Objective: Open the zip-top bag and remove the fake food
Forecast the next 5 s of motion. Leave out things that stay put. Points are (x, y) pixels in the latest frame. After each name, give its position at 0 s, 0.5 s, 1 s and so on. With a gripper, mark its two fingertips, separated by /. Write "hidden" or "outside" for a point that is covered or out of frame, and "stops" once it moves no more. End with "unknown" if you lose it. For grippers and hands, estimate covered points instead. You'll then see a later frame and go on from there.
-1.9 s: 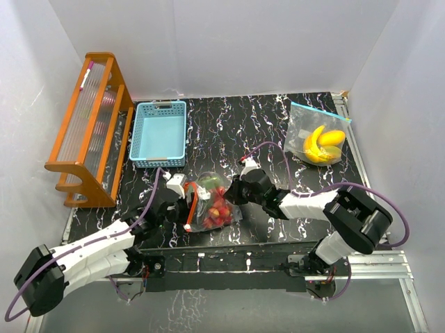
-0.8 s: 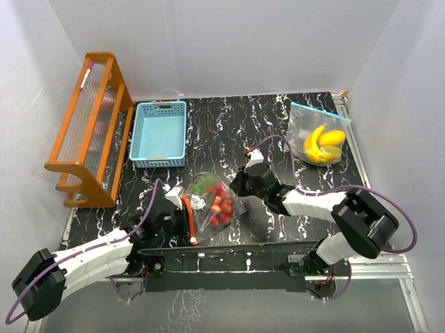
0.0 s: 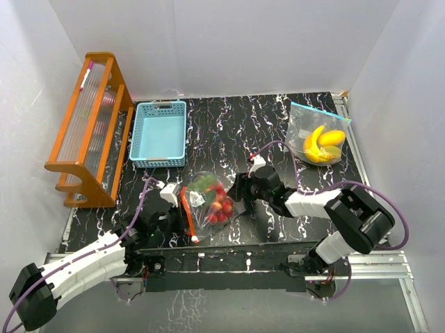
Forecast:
clear zip-top bag with orange zipper: (209, 206) (209, 206) (208, 205) (208, 205) (210, 204) (216, 199) (228, 192) (237, 186) stops
green grape bunch: (202, 183) (202, 183) (202, 183) (202, 182) (203, 182) (209, 179) (223, 173) (233, 168) stops
dark red fruit: (218, 188) (218, 188) (218, 188) (218, 188) (218, 188) (222, 189) (228, 193) (233, 196) stops
robot's left gripper: (195, 221)/(195, 221) (193, 221)/(193, 221) (192, 219)/(192, 219) (191, 214)/(191, 214) (190, 214)/(190, 214) (191, 206)/(191, 206) (186, 191)/(186, 191) (180, 185)/(200, 184) (183, 192)/(201, 186) (186, 195)/(199, 189) (192, 195)/(198, 192)
robot's right gripper: (228, 193)/(239, 191) (232, 196)/(232, 196) (245, 181)/(246, 181) (242, 186)/(250, 185) (233, 201)/(235, 200) (251, 180)/(252, 180) (271, 175)/(271, 175) (274, 174)/(274, 174) (272, 174)/(273, 174) stops

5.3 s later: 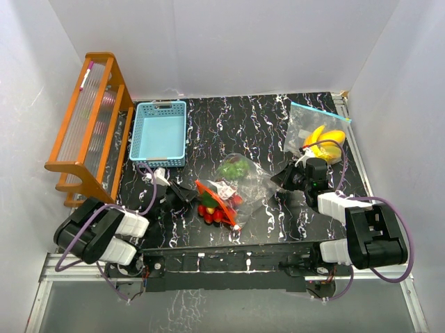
clear zip-top bag with orange zipper: (236, 189) (237, 189) (236, 186) (235, 184) (234, 184) (234, 185) (234, 184) (234, 183) (237, 181) (239, 178) (242, 178)
red fruit bunch with green leaves: (213, 208) (207, 208) (195, 194) (181, 173) (166, 150) (158, 141) stops
green grape bunch: (234, 169) (234, 169) (236, 166) (239, 164) (242, 164) (243, 164) (243, 164) (242, 164) (245, 164) (250, 164) (254, 166)
dark red fruit: (236, 200) (229, 203) (219, 197) hidden hidden hidden hidden hidden hidden hidden hidden
dark purple fruit: (234, 160) (234, 160) (237, 156) (240, 154) (243, 155) (245, 155) (245, 155) (245, 155) (247, 155) (253, 156) (259, 158)
robot's left gripper: (196, 193)/(197, 193) (195, 185)/(195, 185) (183, 171)/(183, 171) (174, 141)/(174, 141) (147, 113)/(147, 113) (139, 123)/(149, 113) (177, 154)/(180, 153) (193, 174)/(195, 174) (217, 168)/(218, 168) (220, 178)/(232, 174) (230, 173)/(245, 169)
robot's right gripper: (272, 178)/(273, 178) (272, 178)/(273, 178) (271, 179)/(272, 179) (271, 181)/(272, 181) (271, 188)/(271, 188) (271, 188)/(271, 188) (271, 187)/(271, 187) (270, 185)/(270, 185) (271, 189)/(271, 189) (270, 189)/(270, 189) (266, 193)/(266, 193)

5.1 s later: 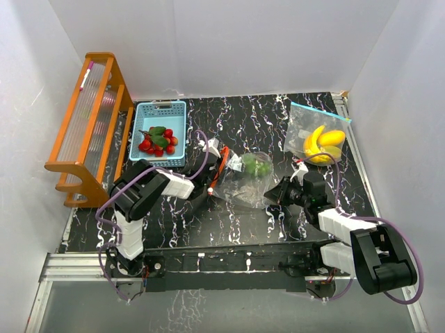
clear zip-top bag with orange zipper: (243, 178) (241, 178) (238, 176) (239, 175) (239, 174) (239, 173) (237, 173) stops
green grape bunch: (255, 166) (253, 165) (244, 162) (240, 158) stops
dark red fruit: hidden hidden (209, 168) (199, 160) hidden hidden hidden (178, 142) stops
dark purple fruit: (260, 159) (257, 158) (245, 154) (238, 150) (237, 149) (235, 148) (234, 148) (234, 148) (234, 148) stops
robot's left gripper: (233, 172)/(246, 169) (229, 179)/(234, 177) (206, 173)/(211, 172) (184, 157)/(189, 155) (165, 149)/(183, 141) (206, 148)/(207, 148) (207, 166)/(208, 166) (204, 188)/(205, 188) (213, 176)/(213, 176) (216, 176)/(219, 174) (220, 174)/(227, 168)
robot's right gripper: (265, 194)/(265, 194) (266, 190)/(266, 191) (269, 178)/(269, 178) (276, 168)/(276, 168) (274, 174)/(274, 174) (270, 161)/(270, 161) (269, 163)/(269, 163) (268, 159)/(268, 159) (254, 170)/(254, 171) (245, 180)/(245, 181) (231, 195)/(231, 195)

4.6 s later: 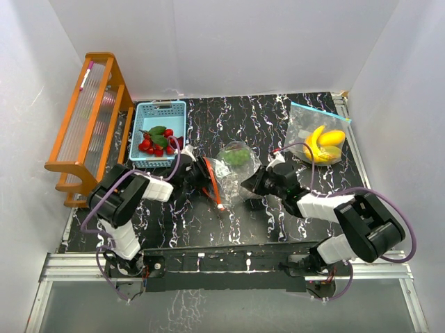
green grape bunch: (236, 157) (238, 156) (240, 155) (242, 154) (243, 154) (243, 153) (243, 153) (244, 154) (248, 160) (252, 170) (253, 170)
dark purple fruit: (236, 148) (238, 148) (240, 147) (243, 147) (245, 146) (247, 146) (247, 146) (247, 147) (250, 153) (256, 164) hidden
robot's left gripper: (217, 178)/(222, 175) (221, 172)/(227, 166) (222, 171)/(222, 170) (223, 173)/(228, 169) (229, 171)/(240, 161) (232, 171)/(233, 170) (232, 172)/(233, 171) (233, 172)/(237, 169) (234, 171)/(242, 163) (236, 165)/(246, 159) (247, 165)/(249, 165)
robot's right gripper: (242, 183)/(242, 184) (233, 193)/(233, 193) (253, 151)/(262, 153) (254, 174)/(254, 174) (244, 184)/(244, 184) (256, 151)/(262, 152) (254, 160)/(264, 162) (260, 157)/(260, 157) (260, 158)/(260, 158) (255, 176)/(255, 176) (251, 178)/(251, 178)

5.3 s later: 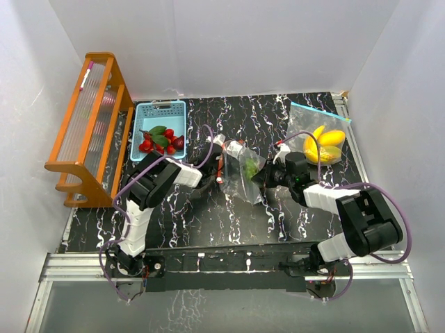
green grape bunch: (252, 170) (251, 168) (252, 168) (253, 168) (250, 167) (239, 170) (222, 166) (206, 149) (189, 125) (169, 127) (175, 129)
dark purple fruit: hidden (258, 165) (258, 164) (259, 164) (257, 164) (250, 159) (251, 155) (255, 153) stops
robot's left gripper: (246, 168)/(246, 168) (232, 164)/(232, 164) (236, 167)/(241, 165) (246, 169)/(252, 167) (247, 170)/(247, 170) (231, 165)/(231, 165) (219, 161)/(219, 161) (206, 157)/(206, 157) (183, 124)/(183, 124) (167, 120)/(171, 115) (186, 122)/(190, 119)
robot's right gripper: (253, 178)/(253, 178) (262, 173)/(262, 173) (261, 175)/(261, 175) (258, 176)/(258, 176) (259, 175)/(259, 175) (263, 171)/(263, 171) (270, 168)/(270, 168) (274, 166)/(274, 166) (272, 168)/(273, 168) stops

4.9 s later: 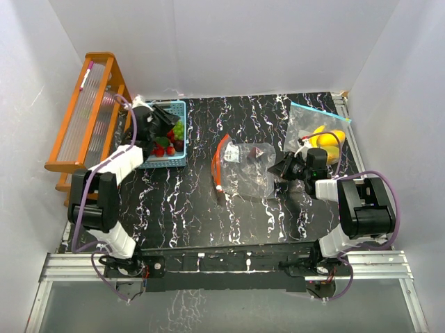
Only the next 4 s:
dark purple fruit: (255, 153) (255, 153) (255, 153) (253, 154) hidden hidden hidden hidden (249, 161)
robot's left gripper: (176, 122)/(179, 118) (211, 156)/(212, 155) (223, 159)/(223, 158) (237, 161)/(239, 160) (240, 164)/(246, 159) (241, 163)/(249, 157) (241, 163)/(249, 158) (240, 163)/(240, 163) (239, 167)/(239, 167)
robot's right gripper: (269, 169)/(270, 169) (269, 168)/(270, 169) (268, 171)/(268, 171) (259, 171)/(260, 171) (261, 165)/(262, 165) (273, 165)/(273, 165) (259, 159)/(260, 159) (276, 169)/(276, 169) (275, 159)/(294, 165)

